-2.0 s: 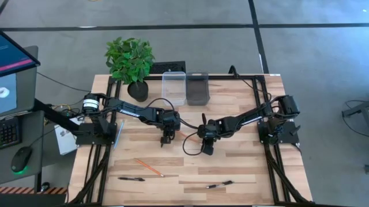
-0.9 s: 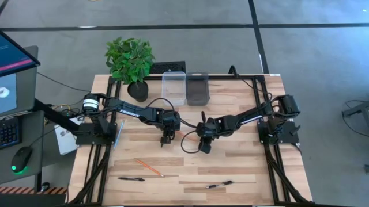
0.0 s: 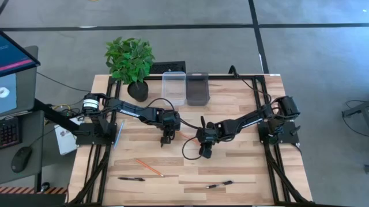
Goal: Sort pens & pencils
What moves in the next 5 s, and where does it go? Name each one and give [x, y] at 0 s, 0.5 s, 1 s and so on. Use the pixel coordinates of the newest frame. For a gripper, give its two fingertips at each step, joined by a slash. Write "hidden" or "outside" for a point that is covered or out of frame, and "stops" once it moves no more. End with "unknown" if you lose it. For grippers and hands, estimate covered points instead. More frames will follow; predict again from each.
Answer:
robot's right gripper: [200, 145]/[201, 141] [200, 145]/[201, 142] [201, 145]/[202, 142] [204, 145]/[205, 142] [204, 144]/[205, 143] [204, 143]/[204, 143] [204, 143]/[204, 143] [204, 143]/[204, 143] [204, 143]/[204, 143] [204, 142]/[204, 142] [203, 137]/[205, 133]

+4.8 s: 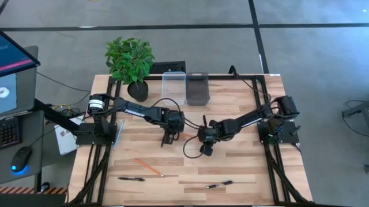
orange pencil: [189, 136] [187, 134] [191, 120] [188, 87] hidden hidden hidden hidden [177, 91] stops
robot's left gripper: [176, 133]/[176, 133] [177, 131]/[177, 131] [180, 121]/[180, 121] [173, 95]/[173, 95] [170, 89]/[170, 89] [169, 96]/[169, 96] [168, 95]/[168, 95] [172, 96]/[172, 96] [176, 112]/[176, 114] [172, 129]/[172, 135] [163, 136]/[163, 142]
robot's right gripper: [203, 140]/[204, 137] [213, 127]/[216, 123] [226, 122]/[229, 119] [233, 122]/[236, 119] [229, 121]/[232, 118] [229, 121]/[231, 118] [228, 121]/[231, 118] [228, 121]/[231, 118] [224, 128]/[226, 124] [212, 132]/[213, 128] [217, 159]/[217, 148]

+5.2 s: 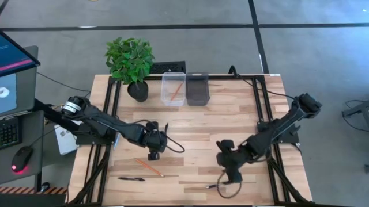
black and silver pen: [220, 185] [220, 185] [220, 185] [220, 185] [220, 183] [219, 182] [219, 180] [219, 171] [210, 137] [197, 94] [197, 86]
robot's right gripper: [222, 172]/[220, 160] [230, 186]/[228, 175] [228, 187]/[227, 176] [227, 187]/[227, 176] [227, 187]/[227, 176] [227, 184]/[227, 178] [226, 181]/[226, 179] [223, 172]/[223, 170] [215, 142]/[216, 140] [205, 105]/[206, 103] [201, 93]/[203, 91]

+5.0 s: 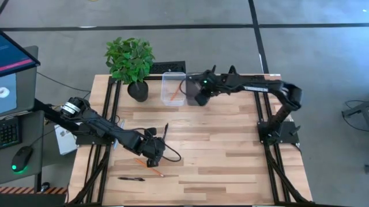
black and silver pen: [197, 86] [195, 91] [195, 91] [195, 93] [195, 96] stops
black pen: [164, 135] [164, 135] [164, 135] [164, 135] [164, 135] [164, 135] [164, 135] hidden hidden [178, 136] [178, 139]
robot's left gripper: [160, 145]/[160, 151] [160, 145]/[160, 151] [160, 145]/[160, 151] [160, 145]/[160, 151] [162, 145]/[164, 151] [164, 131]/[167, 135] [161, 131]/[166, 134] [162, 138]/[166, 141] [161, 141]/[161, 142] [161, 141]/[161, 142] [164, 141]/[164, 142]
robot's right gripper: [201, 93]/[203, 91] [200, 97]/[202, 96] [201, 97]/[202, 95] [199, 98]/[203, 94] [202, 94]/[207, 88] [210, 107]/[213, 99] [212, 109]/[216, 101] [213, 108]/[216, 100] [212, 112]/[215, 103] [201, 137]/[201, 129] [195, 141]/[196, 132]

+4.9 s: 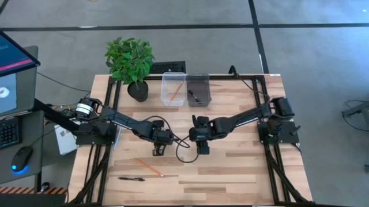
black pen: [178, 139] [178, 142] [178, 133] [181, 129] [185, 124] [188, 120] [189, 119] [190, 119] [191, 116] [197, 103] [202, 90]
robot's left gripper: [164, 141]/[164, 142] [168, 142]/[168, 142] [174, 133]/[174, 134] [174, 119]/[173, 119] [179, 116]/[179, 116] [183, 117]/[182, 117] [186, 117]/[186, 117] [187, 116]/[187, 116] [187, 116]/[187, 116] [186, 115]/[185, 118] [172, 113]/[176, 120]
robot's right gripper: [196, 141]/[196, 133] [200, 138]/[201, 129] [209, 131]/[211, 122] [210, 120]/[213, 111] [201, 127]/[203, 119] [199, 129]/[200, 121] [199, 128]/[200, 120] [200, 126]/[200, 122] [200, 125]/[201, 123] [201, 122]/[202, 120] [207, 95]/[208, 94]

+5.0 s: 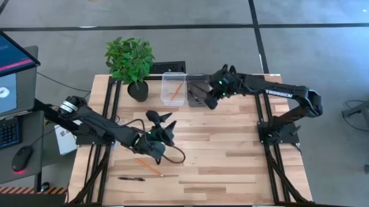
black pen: [202, 90] [199, 83] [195, 94] stops
orange pencil with eraser: [149, 167] [149, 167] [149, 167] [149, 167] [149, 167] [149, 167] [149, 167] [151, 165] [155, 161] [160, 156] [165, 151]
robot's left gripper: [172, 113]/[176, 120] [164, 113]/[169, 120] [163, 113]/[168, 121] [160, 128]/[161, 136] [155, 138]/[156, 146] [143, 145]/[143, 153] [143, 156]/[141, 164] [140, 159]/[138, 164] [140, 161]/[140, 162] [146, 157]/[146, 158] [155, 154]/[155, 154]
robot's right gripper: [207, 95]/[208, 94] [205, 89]/[206, 88] [202, 94]/[204, 91] [202, 95]/[204, 92] [203, 129]/[204, 125] [196, 144]/[197, 139] [191, 139]/[192, 134] stops

